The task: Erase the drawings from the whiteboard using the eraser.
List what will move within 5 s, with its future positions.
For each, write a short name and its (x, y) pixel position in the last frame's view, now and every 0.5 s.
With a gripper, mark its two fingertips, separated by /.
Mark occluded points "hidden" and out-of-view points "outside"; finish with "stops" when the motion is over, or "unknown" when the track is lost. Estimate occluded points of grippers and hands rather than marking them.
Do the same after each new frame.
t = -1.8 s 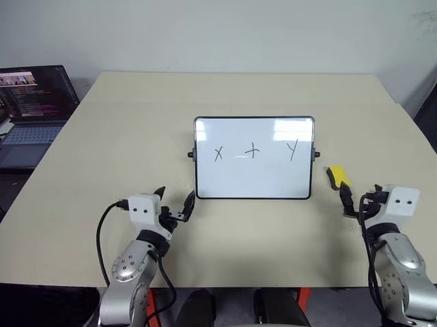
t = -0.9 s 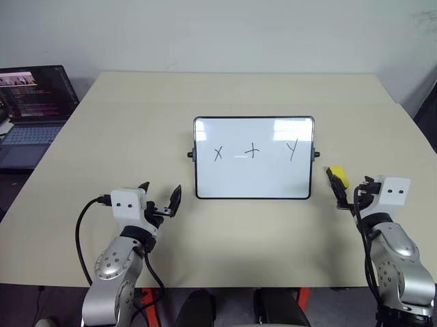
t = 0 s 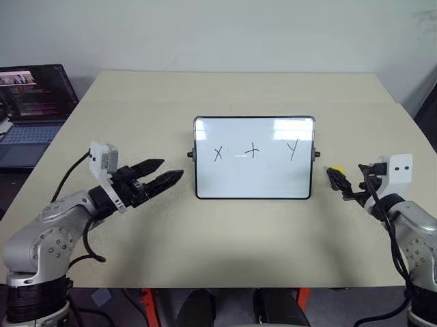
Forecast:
left gripper: (164, 160)/(184, 171) (173, 159)/(186, 174) (174, 158)/(184, 175) (172, 157)/(183, 175) (173, 155)/(186, 176) (177, 154)/(188, 175) (181, 153)/(191, 175) (183, 152)/(192, 175) (181, 151)/(191, 174) stops
right gripper: (328, 168)/(358, 165) (327, 168)/(355, 163) (326, 168)/(353, 163) (321, 171)/(348, 164) (316, 172)/(344, 163) (316, 171)/(344, 163) (317, 170)/(345, 163) (318, 170)/(345, 163) (322, 169)/(345, 165) (326, 169)/(345, 166) (328, 169)/(345, 167)

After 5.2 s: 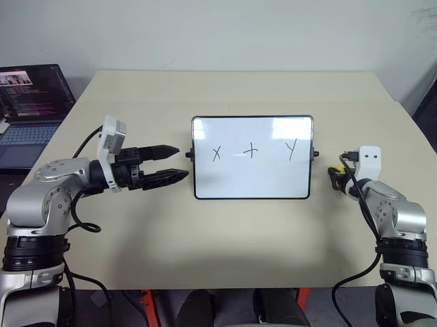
yellow and black eraser: (339, 176) (339, 176) (339, 176) (340, 177) (344, 174) (353, 156) (339, 133) (321, 125) (305, 131) (303, 149) (302, 167)
right gripper: (328, 169)/(345, 167) (322, 169)/(349, 165) (323, 167)/(351, 165) (328, 169)/(348, 168) (333, 166)/(350, 165) (341, 147)/(359, 145) (326, 126)/(345, 121) (307, 120)/(325, 113) (292, 125)/(309, 119) (291, 143)/(307, 137) (289, 161)/(306, 155)

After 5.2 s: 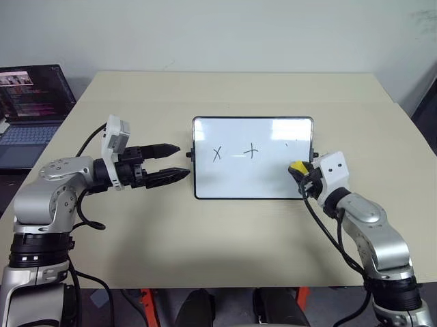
yellow and black eraser: (301, 174) (301, 149) (298, 135) (299, 154) (305, 157) (310, 140) (305, 138) (305, 150) (310, 153) (314, 149) (299, 143)
right gripper: (289, 168)/(305, 162) (288, 144)/(305, 137) (285, 131)/(301, 124) (287, 150)/(302, 143) (292, 152)/(308, 146) (297, 135)/(314, 129) (293, 134)/(309, 128) (292, 145)/(309, 139) (296, 148)/(313, 142) (300, 142)/(318, 136) (285, 137)/(302, 131)

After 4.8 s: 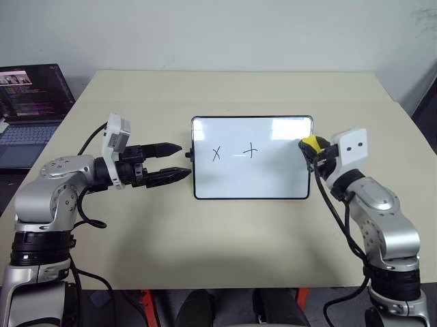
yellow and black eraser: (315, 149) (277, 135) (252, 133) (253, 141) (267, 157) (277, 142) (251, 134) (244, 146) (263, 156) (282, 166) (272, 134)
right gripper: (300, 142)/(318, 136) (263, 130)/(279, 123) (240, 130)/(255, 123) (241, 139)/(256, 131) (255, 155)/(269, 147) (264, 138)/(281, 131) (238, 131)/(253, 124) (232, 144)/(246, 136) (252, 155)/(265, 146) (271, 165)/(285, 156) (259, 130)/(274, 123)

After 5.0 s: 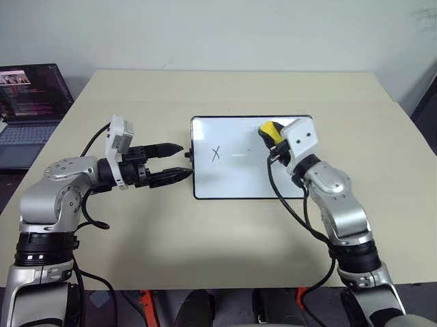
yellow and black eraser: (272, 134) (255, 141) (266, 158) (278, 153) (273, 143) (252, 131) (234, 120) (229, 120) (220, 129) (215, 142) (222, 142)
left gripper: (184, 148)/(193, 170) (182, 149)/(193, 171) (182, 149)/(193, 170) (183, 148)/(193, 170) (177, 151)/(189, 173) (170, 153)/(184, 175) stops
right gripper: (259, 130)/(274, 123) (243, 138)/(257, 129) (254, 156)/(268, 148) (265, 150)/(280, 142) (260, 140)/(276, 132) (239, 127)/(255, 119) (221, 117)/(237, 108) (215, 117)/(231, 108) (207, 127)/(221, 118) (203, 142)/(216, 132) (210, 142)/(222, 132)

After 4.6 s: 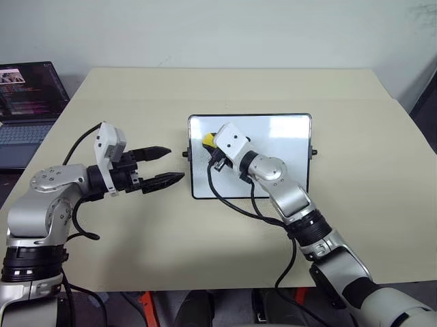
yellow and black eraser: (214, 144) (223, 142) (232, 139) (231, 133) (221, 146) (223, 172) (248, 153) (305, 151) (332, 158) (334, 178) (331, 183)
left gripper: (171, 151)/(185, 174) (172, 150)/(185, 173) (172, 149)/(186, 173) (175, 152)/(188, 175) (173, 154)/(186, 178) (171, 155)/(184, 178) (173, 152)/(186, 176) (179, 153)/(191, 176) (183, 154)/(194, 178) stops
right gripper: (203, 144)/(215, 134) (211, 141)/(224, 131) (220, 139)/(233, 129) (220, 132)/(233, 123) (210, 145)/(223, 136) (212, 172)/(223, 162) (236, 151)/(249, 142) (292, 148)/(308, 139) (319, 151)/(336, 146) (323, 169)/(341, 167) (320, 175)/(338, 172)

